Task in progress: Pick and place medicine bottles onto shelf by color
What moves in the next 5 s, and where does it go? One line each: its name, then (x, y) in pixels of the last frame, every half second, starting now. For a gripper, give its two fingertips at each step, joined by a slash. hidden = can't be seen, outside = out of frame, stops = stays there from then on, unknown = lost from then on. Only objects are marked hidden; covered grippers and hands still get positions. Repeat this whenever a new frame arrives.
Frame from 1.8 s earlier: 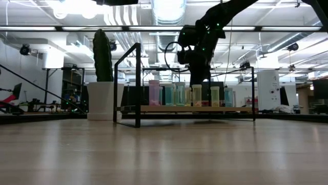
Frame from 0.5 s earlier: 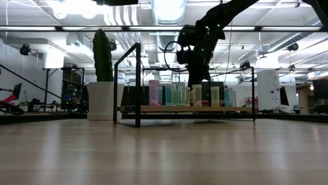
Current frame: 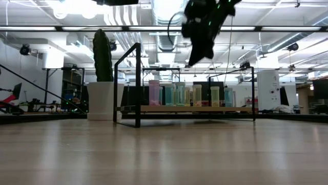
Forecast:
pink medicine bottle: hidden hidden hidden hidden hidden hidden (275, 44) (215, 43) (171, 48) (154, 57) (145, 67)
robot's left gripper: (136, 1)/(137, 0) outside outside outside outside outside outside outside outside outside outside
robot's right gripper: (190, 66)/(190, 66) outside outside outside outside outside (322, 36)/(307, 44) (209, 31)/(207, 35) (169, 38)/(169, 40) (155, 51)/(156, 53) (145, 56)/(146, 58)

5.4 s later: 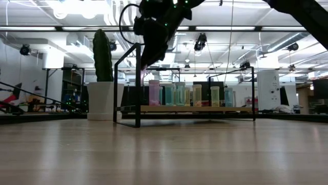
pink medicine bottle: (140, 77) (142, 86) (143, 94) stops
robot's left gripper: outside outside outside outside outside outside outside outside outside outside/(4, 23) outside
robot's right gripper: (142, 66)/(142, 68) (143, 78)/(143, 79) (143, 85)/(144, 86) (143, 85)/(143, 86) (143, 81)/(143, 83) (163, 44)/(163, 47) (200, 21)/(199, 22) outside/(221, 1) outside outside outside

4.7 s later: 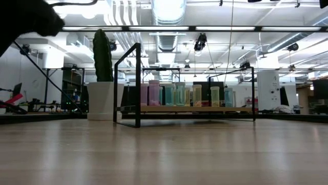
pale yellow medicine bottle: hidden hidden hidden hidden hidden (193, 30) (193, 37) (194, 48) (194, 59) (196, 30) (200, 25)
robot's left gripper: outside outside outside outside outside (183, 1)/outside (194, 38)/(196, 36) (195, 60)/(197, 60) (190, 54)/(192, 53) (190, 23)/(191, 21) (194, 19)/(195, 16)
robot's right gripper: outside outside outside outside outside outside outside outside (228, 19)/(227, 20) (210, 24)/(208, 28) (205, 26)/(203, 30)

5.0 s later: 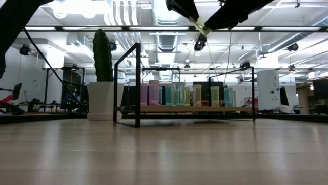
pale yellow medicine bottle: (200, 25) (202, 24) (208, 19) (212, 14) (212, 9) (212, 3) (211, 0) (207, 7) (198, 24) stops
robot's left gripper: (194, 19)/(195, 16) (196, 17)/(197, 15) (196, 8)/(197, 2) outside outside outside outside outside (196, 20)/(198, 18) stops
robot's right gripper: (205, 26)/(203, 30) (205, 28)/(204, 29) (206, 27)/(205, 28) (219, 20)/(218, 23) outside/(218, 3) outside/(207, 3) outside/(207, 2) outside/(206, 4) (214, 5)/(210, 15) (200, 9)/(198, 17) (198, 13)/(197, 16)

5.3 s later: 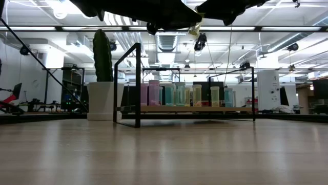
pale yellow medicine bottle: (197, 21) (198, 43) (199, 75) (204, 75) (206, 81) (204, 86) (204, 90) (204, 95) stops
robot's left gripper: (195, 20)/(199, 16) (170, 8)/(172, 5) (151, 1)/outside outside outside outside outside outside outside outside outside
robot's right gripper: (197, 12)/(197, 16) (195, 34)/(197, 36) (196, 71)/(198, 72) (200, 68)/(203, 70) (202, 74)/(206, 75) (201, 78)/(204, 79) (200, 84)/(205, 84) (200, 89)/(205, 89) (200, 90)/(205, 91) (199, 87)/(205, 88) (199, 41)/(201, 45)

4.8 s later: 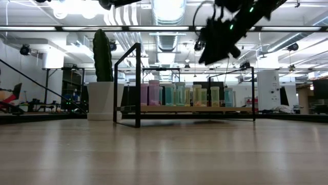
orange medicine bottle: hidden hidden hidden hidden hidden hidden hidden (17, 0) (110, 0) (171, 16) (175, 30)
robot's left gripper: outside outside outside outside outside outside outside outside outside (165, 11)/outside (170, 31)/(174, 23)
robot's right gripper: (200, 65)/(205, 67) (211, 12)/(209, 16) (223, 3)/(219, 7) (222, 7)/(218, 11) (223, 11)/(220, 15) (223, 12)/(220, 16) (223, 12)/(220, 16) (223, 12)/(220, 16) (225, 15)/(221, 19) (232, 16)/(228, 20) (238, 16)/(234, 19)

